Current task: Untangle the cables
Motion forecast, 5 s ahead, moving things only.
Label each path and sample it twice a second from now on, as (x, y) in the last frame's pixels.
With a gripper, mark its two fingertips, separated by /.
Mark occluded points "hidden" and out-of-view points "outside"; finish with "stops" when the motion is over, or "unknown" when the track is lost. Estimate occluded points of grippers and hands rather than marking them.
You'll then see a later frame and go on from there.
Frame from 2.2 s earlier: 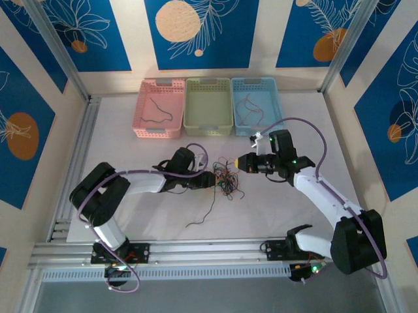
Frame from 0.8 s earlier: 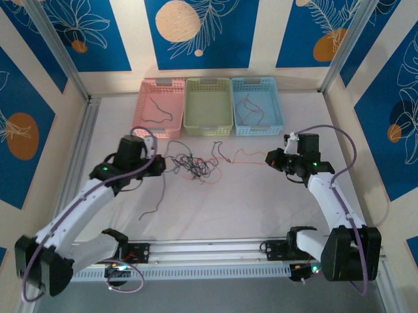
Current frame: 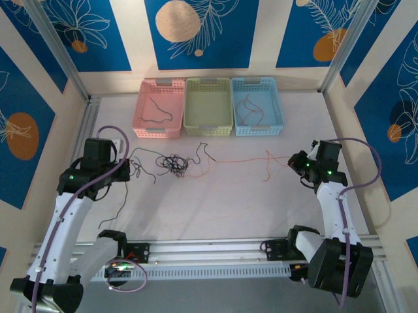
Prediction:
orange-red cable: (240, 164) (228, 166) (199, 176) (197, 177) (197, 177) (197, 177) (223, 176) (245, 175) (259, 168) (262, 132) (266, 97)
black cable: (129, 186) (136, 190) (137, 190) (137, 190) (137, 190) (137, 190) (137, 189) (136, 189) stops
green cable: (144, 158) (152, 163) (148, 164) (148, 164) (148, 164) (148, 164) (152, 163) (151, 163) (143, 165) stops
thin black cable: (175, 165) (174, 171) (160, 175) (160, 175) (160, 175) (160, 175) (178, 170) (183, 170) (166, 177) (164, 177) (162, 177)
black cable: (187, 161) (182, 168) (168, 174) (168, 174) (168, 174) (168, 174) (188, 168) (194, 168) (177, 177) (175, 177) (172, 177)
robot's left gripper: (124, 167)/(124, 167) (136, 169)/(136, 169) (138, 169)/(139, 169) (139, 169)/(139, 169) (139, 168)/(139, 168) (139, 169)/(139, 169) (138, 169)/(138, 169) (134, 169)/(134, 169) (128, 168)/(129, 168) stops
robot's right gripper: (292, 160)/(292, 160) (277, 162)/(280, 164) (251, 163)/(258, 165) (197, 176)/(204, 175) (186, 187)/(192, 186) (187, 190)/(190, 189) (199, 190)/(200, 190) (259, 168)/(260, 168) (274, 163)/(274, 163) (267, 141)/(268, 141) (270, 69)/(270, 69)

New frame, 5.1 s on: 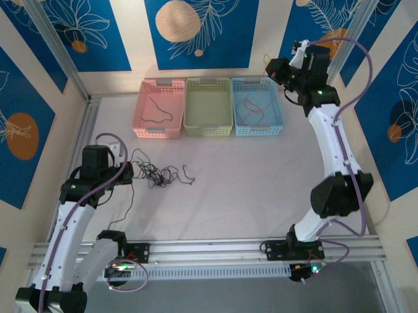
orange-red cable: (266, 90) (259, 96) (254, 107) stops
black cable: (133, 190) (133, 190) (133, 190) (144, 190) (154, 190) (163, 190) (165, 191) (163, 193) stops
green cable: (143, 164) (143, 164) (144, 164) (156, 164) (168, 164) (178, 165) (181, 168) (178, 171) (176, 172) stops
thin black cable: (161, 177) (161, 177) (161, 177) (169, 177) (176, 177) (187, 179) (195, 181) (194, 180) stops
black cable: (172, 177) (172, 177) (172, 177) (178, 176) (183, 176) (194, 177) (203, 178) (201, 178) stops
robot's left gripper: (130, 168)/(130, 168) (131, 168)/(131, 168) (131, 168)/(132, 168) (133, 168)/(133, 168) (148, 169)/(148, 169) (175, 164)/(175, 164) (167, 173)/(167, 173) (158, 174)/(169, 173) (149, 168)/(161, 168) (125, 160)/(142, 159) (124, 160)/(141, 159)
robot's right gripper: (267, 65)/(267, 65) (259, 66)/(259, 66) (252, 85)/(253, 86) (243, 98)/(249, 102) (215, 162)/(222, 162) (233, 160)/(240, 160) (232, 167)/(238, 168) (219, 177)/(226, 178) (192, 188)/(199, 187) (153, 205)/(161, 203) (156, 206)/(156, 206)

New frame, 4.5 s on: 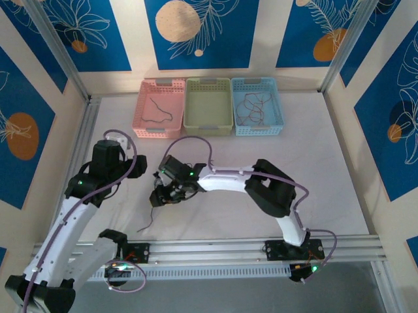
black cable: (161, 194) (161, 194) (194, 194) (202, 195) (206, 194) (208, 193) (236, 175) (257, 172) (263, 172) (246, 173) (216, 180)
green cable: (175, 172) (175, 169) (182, 169) (186, 172) (187, 172) (187, 170) (171, 160) (151, 154) (139, 146) (163, 169) (180, 190)
thin black cable: (191, 179) (191, 179) (195, 176) (197, 177) (198, 176) (199, 174) (196, 162) (177, 158) (154, 156) (170, 168) (185, 178)
black cable: (200, 177) (200, 176) (202, 175) (205, 174) (206, 173) (206, 171) (204, 161) (183, 160) (156, 159) (171, 172) (186, 184)
robot's left gripper: (125, 160)/(142, 159) (124, 160)/(141, 159) (142, 164)/(157, 163) (160, 173)/(171, 168) (175, 179)/(186, 173) (178, 169)/(178, 168) (150, 154)/(151, 153) (138, 151)/(138, 151) (115, 138)/(115, 138) (160, 158)/(160, 158) (163, 174)/(175, 171)
robot's right gripper: (153, 205)/(161, 203) (156, 206)/(156, 206) (196, 204)/(196, 204) (208, 204)/(209, 204) (210, 207)/(210, 207) (214, 204)/(214, 204) (249, 182)/(249, 182) (261, 180)/(261, 180) (264, 181)/(264, 181) (253, 182)/(253, 182) (228, 191)/(228, 191)

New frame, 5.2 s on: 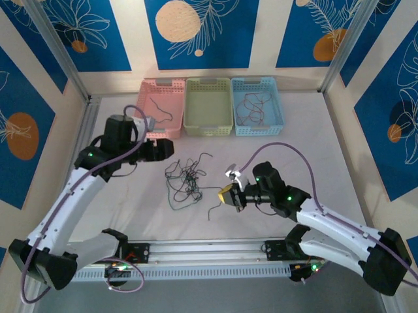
black cable: (202, 184) (200, 185) (198, 186) (193, 183) (183, 164) (178, 146) (185, 149) (186, 158) (184, 167) (188, 147) (191, 128)
robot's left gripper: (160, 149)/(174, 148) (170, 151)/(182, 153) (182, 164)/(190, 166) (187, 160)/(187, 160) (137, 108)/(137, 108) (119, 114)/(120, 114) (131, 119)/(132, 119) (161, 144)/(162, 144) (181, 151)/(181, 151) (180, 147)/(188, 145) (158, 138)/(179, 138)
robot's right gripper: (219, 194)/(219, 194) (211, 194)/(211, 194) (211, 196)/(211, 196) (211, 196)/(211, 196) (214, 181)/(214, 181) (226, 162)/(226, 162) (232, 165)/(232, 164) (212, 161)/(212, 161) (185, 157)/(185, 156) (192, 151)/(192, 151) (206, 134)/(206, 134)

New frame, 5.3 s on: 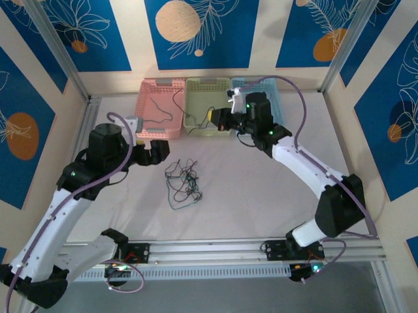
black cable: (193, 116) (198, 113) (202, 110) (205, 108) stops
green cable: (180, 192) (180, 192) (180, 192) (180, 192) (180, 192) (180, 192) (180, 192) (180, 192) (180, 192) (164, 178) (147, 164)
thin black cable: (184, 176) (184, 176) (184, 176) (184, 176) (184, 176) (184, 176) (184, 176) (184, 176) (185, 176) (205, 173) (225, 170)
black cable: (186, 185) (186, 185) (186, 185) (186, 185) (186, 185) (186, 185) (186, 185) (186, 185) (186, 185) (181, 178) (177, 171)
robot's left gripper: (144, 142)/(167, 143) (150, 165)/(170, 167) (152, 168)/(172, 170) (156, 172)/(174, 173) (160, 192)/(176, 188) (166, 199)/(178, 195) (169, 198)/(169, 198) (169, 197)/(170, 197) (170, 197)/(171, 197) (168, 193)/(168, 193) (140, 167)/(140, 167)
robot's right gripper: (210, 114)/(210, 114) (215, 96)/(216, 96) (215, 97)/(220, 104) (214, 96)/(220, 102) (201, 160)/(208, 160) (199, 180)/(206, 180) (199, 180)/(207, 180) (186, 166)/(194, 167) (190, 167)/(190, 167) (207, 162)/(207, 162) (256, 155)/(256, 155)

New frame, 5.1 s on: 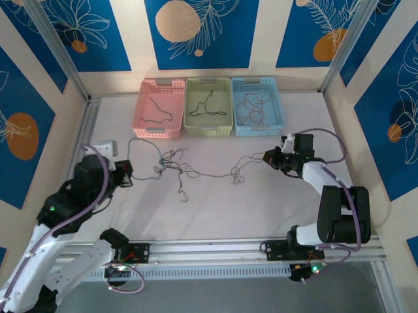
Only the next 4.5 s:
green cable: (144, 161) (121, 159) (133, 166) (166, 183) (176, 183) stops
thin black cable: (229, 170) (230, 165) (236, 166) (237, 169) (226, 168) (221, 168) (216, 169) (216, 169) (213, 170) (207, 171)
black cable: (176, 170) (157, 164) (167, 170) (188, 190) (193, 195) stops
robot's left gripper: (129, 162)/(129, 161) (102, 161)/(102, 161) (103, 161)/(103, 161) (148, 181)/(156, 181) (163, 160)/(179, 164) (206, 149)/(215, 160) (215, 152)/(221, 162) (218, 157)/(219, 157) (213, 156)/(213, 157) (208, 154)/(208, 155)
robot's right gripper: (262, 157)/(262, 158) (278, 157)/(278, 157) (293, 157)/(293, 157) (271, 148)/(271, 148) (247, 143)/(247, 143) (235, 145)/(235, 145) (231, 148)/(231, 148) (230, 149)/(230, 149) (228, 148)/(234, 148) (230, 153)/(236, 153)

